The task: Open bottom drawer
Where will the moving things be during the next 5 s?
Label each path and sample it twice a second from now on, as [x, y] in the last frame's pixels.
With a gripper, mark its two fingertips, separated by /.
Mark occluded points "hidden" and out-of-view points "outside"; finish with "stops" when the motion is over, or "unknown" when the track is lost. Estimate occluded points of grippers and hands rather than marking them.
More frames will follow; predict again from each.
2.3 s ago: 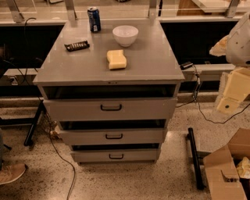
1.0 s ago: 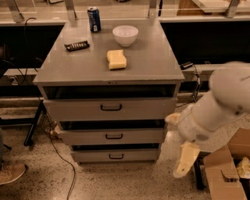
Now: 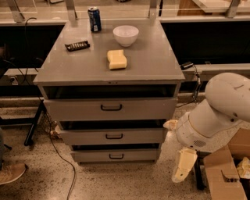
robot gripper: [164, 125]/[175, 181] [153, 137]/[166, 188] [141, 150]/[155, 195] [144, 151]/[156, 195] [149, 152]/[160, 193] [153, 153]/[162, 191] [150, 154]/[159, 189] [147, 154]/[156, 187] [145, 153]/[154, 185] [145, 151]/[152, 182] [145, 148]/[151, 179]

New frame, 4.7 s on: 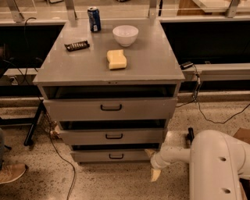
gray drawer with black handle: [116, 154] [116, 154] [116, 154] [116, 154] [116, 154] [115, 155] [115, 156] [115, 157] stops
robot gripper: [145, 150]/[152, 181] [145, 147]/[151, 177] [146, 145]/[150, 175] [146, 145]/[148, 169] [146, 146]/[146, 162] [146, 148]/[146, 160] [146, 150]/[146, 161] [147, 154]/[148, 165] [148, 155]/[149, 167] stops

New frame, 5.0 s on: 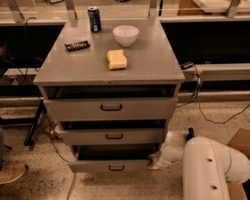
gray drawer with black handle: [115, 159] [115, 159] [115, 159] [115, 159] [115, 159] [115, 161] [115, 164] [115, 166] stops
robot gripper: [149, 157]/[149, 168] [146, 155]/[149, 174] [144, 153]/[150, 179] [142, 154]/[149, 183] [141, 157]/[145, 181] [142, 161]/[144, 178] [143, 168]/[145, 179] [144, 171]/[146, 182] [145, 174]/[146, 186] stops

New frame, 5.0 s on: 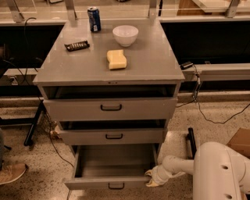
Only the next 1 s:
robot gripper: [145, 174]/[146, 186] [146, 173]/[149, 189] [148, 169]/[155, 198]

